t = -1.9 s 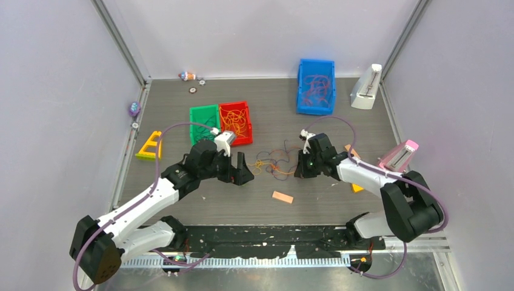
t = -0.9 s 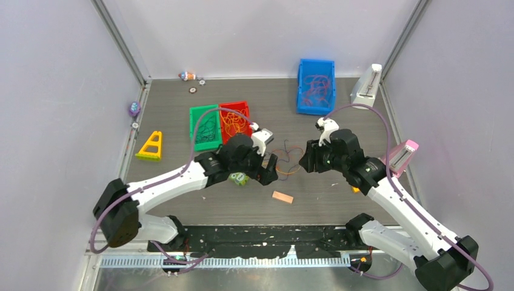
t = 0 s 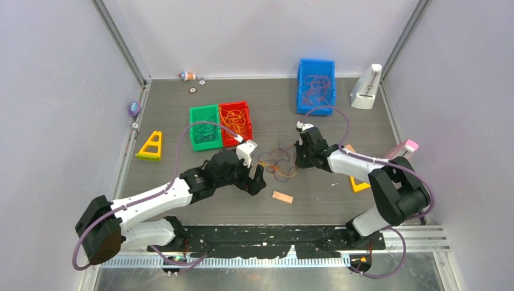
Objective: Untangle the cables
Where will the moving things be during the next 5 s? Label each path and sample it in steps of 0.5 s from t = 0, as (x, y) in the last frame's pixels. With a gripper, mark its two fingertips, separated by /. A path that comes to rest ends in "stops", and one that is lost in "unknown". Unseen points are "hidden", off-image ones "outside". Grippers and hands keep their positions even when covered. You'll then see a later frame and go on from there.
dark purple cable: (275, 161) (271, 161) (267, 159) (267, 165) (265, 165) (260, 150) (248, 135) (253, 138) (258, 155) stops
yellow cable: (275, 170) (277, 166) (275, 170) (276, 172) (277, 172) (283, 175) (299, 171) (300, 163) (302, 159) (301, 161) (299, 164)
red-orange cable: (280, 160) (276, 159) (273, 161) (270, 163) (270, 165) (292, 163) (316, 159) (311, 155) (303, 148) (303, 149) (301, 152)
robot's left gripper: (249, 172)/(266, 184) (251, 165)/(267, 179) (246, 148)/(263, 167) (249, 142)/(264, 160) (261, 151)/(262, 152) (225, 122)/(226, 123) (172, 112)/(173, 112) (173, 124)/(174, 124) (211, 138)/(231, 144) (253, 130)/(262, 141) (274, 128)/(280, 139)
robot's right gripper: (297, 163)/(297, 163) (286, 162)/(286, 161) (281, 161)/(281, 161) (280, 162)/(280, 162) (282, 162)/(283, 161) (299, 170)/(300, 170) (327, 163)/(328, 163) (323, 156)/(324, 156) (307, 145)/(308, 144) (304, 147)/(305, 147) (302, 152)/(303, 151)

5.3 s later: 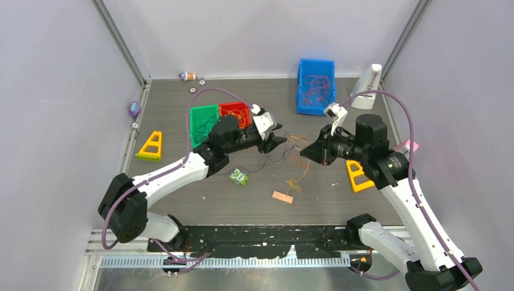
dark purple cable: (259, 158) (263, 156) (230, 162) (232, 175) (232, 177) (231, 176) (230, 175) (224, 168) (203, 151) (205, 135) (206, 131)
yellow cable: (298, 166) (297, 166) (309, 170) (302, 178) stops
red-orange cable: (300, 153) (300, 153) (309, 154) (310, 163) (315, 172) stops
robot's left gripper: (282, 127)/(287, 138) (284, 123)/(284, 124) (221, 125)/(222, 125) (213, 165)/(214, 165) (209, 168)/(214, 168) (208, 166)/(225, 166) (219, 163)/(220, 163) (211, 150)/(212, 150) (188, 127)/(189, 127) (181, 116)/(182, 116) (187, 107)/(188, 107)
robot's right gripper: (301, 152)/(302, 152) (304, 150)/(305, 150) (326, 157)/(327, 157) (305, 161)/(322, 159) (269, 170)/(285, 161) (265, 171)/(280, 162) (267, 170)/(281, 161) (268, 170)/(282, 161) (276, 166)/(292, 157) (287, 163)/(305, 155) (287, 161)/(305, 154)

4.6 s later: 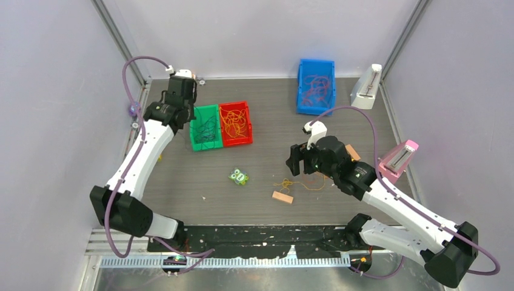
robot's left gripper: (183, 113)/(183, 113) (191, 112)/(192, 112) (190, 115)/(190, 115) (170, 109)/(171, 109) (194, 88)/(194, 88) (188, 111)/(189, 111) (195, 112)/(195, 112) (207, 120)/(208, 121) (196, 125)/(206, 127) (188, 116)/(210, 117) (206, 119)/(219, 118)
robot's right gripper: (287, 162)/(305, 155) (287, 160)/(306, 153) (289, 158)/(308, 151) (290, 157)/(308, 151) (289, 157)/(307, 151) (291, 155)/(309, 150) (291, 155)/(309, 149) (293, 154)/(312, 149) stops

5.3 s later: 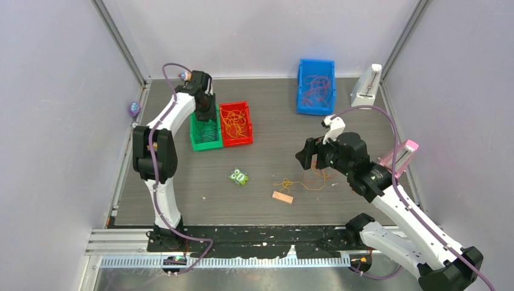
yellow cable: (302, 182) (302, 182) (302, 182) (301, 179) (288, 171) (283, 170) stops
red-orange cable: (315, 174) (316, 168) (316, 168) (311, 163) (295, 143) (295, 126) (300, 106) (304, 98) (307, 96) (307, 98) (304, 102)
robot's left gripper: (209, 120)/(215, 120) (206, 121)/(209, 120) (204, 128)/(222, 126) (211, 161)/(228, 161) (225, 165)/(239, 170) (257, 157)/(270, 167) (246, 148)/(262, 157) (239, 147)/(257, 160) (270, 131)/(285, 146) (283, 133)/(296, 147) (295, 144)/(299, 149)
robot's right gripper: (297, 155)/(315, 149) (304, 156)/(325, 154) (304, 160)/(324, 162) (303, 155)/(303, 154) (293, 129)/(294, 129) (296, 113)/(296, 113) (304, 78)/(304, 78) (306, 64)/(306, 64) (308, 71)/(309, 71) stops

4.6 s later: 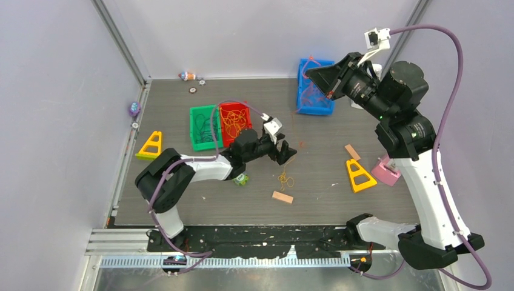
yellow cable: (284, 168) (283, 167) (278, 167) (272, 172) (268, 174) (269, 174) (268, 176) (270, 175) (273, 178) (278, 179) (283, 166)
red-orange cable: (307, 98) (303, 103) (296, 120) (286, 149) (274, 153) (275, 154) (274, 154) (274, 153) (279, 151) (285, 146) (293, 132)
robot's left gripper: (285, 137)/(297, 150) (298, 145)/(298, 146) (285, 136)/(286, 137) (269, 150)/(270, 150) (275, 152)/(275, 152) (279, 151)/(280, 151) (279, 151)/(279, 151) (279, 153)/(279, 153) (282, 155)/(282, 155) (254, 147)/(267, 155) (223, 155)/(242, 163)
robot's right gripper: (308, 71)/(308, 71) (308, 70)/(308, 70) (309, 114)/(310, 114) (297, 154)/(297, 154) (274, 162)/(275, 161) (268, 161)/(270, 159) (268, 167)/(270, 161) (266, 169)/(270, 158) (261, 164)/(265, 156) (271, 154)/(272, 153) (281, 139)/(282, 139)

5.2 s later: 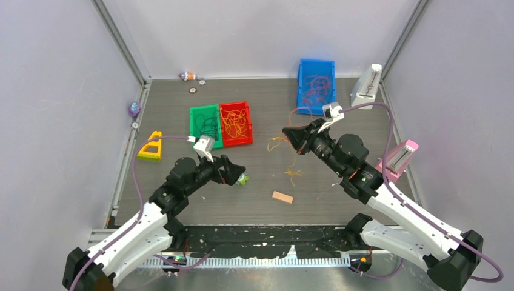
yellow cable: (285, 158) (286, 150) (284, 149) (287, 151) (281, 169) (224, 163) (215, 161) (220, 166) (228, 166) (231, 164) (235, 158)
red-orange cable: (296, 125) (299, 116) (298, 115) (298, 115) (311, 114) hidden (331, 137) (322, 119) (316, 92) stops
robot's left gripper: (227, 161)/(245, 167) (251, 168)/(266, 179) (275, 150)/(287, 165) (290, 153)/(293, 158) (276, 171)/(277, 171) (224, 160)/(224, 160) (214, 160)/(214, 160) (223, 166)/(224, 166) (233, 167)/(233, 168) (233, 164)/(234, 164) (236, 157)/(236, 157)
robot's right gripper: (284, 129)/(285, 129) (287, 118)/(288, 118) (286, 117)/(287, 117) (285, 118)/(286, 118) (303, 117)/(303, 117) (336, 136)/(337, 136) (327, 137)/(328, 138) (315, 107)/(316, 107) (313, 73)/(314, 73) (306, 70)/(321, 73) (303, 85)/(322, 88)

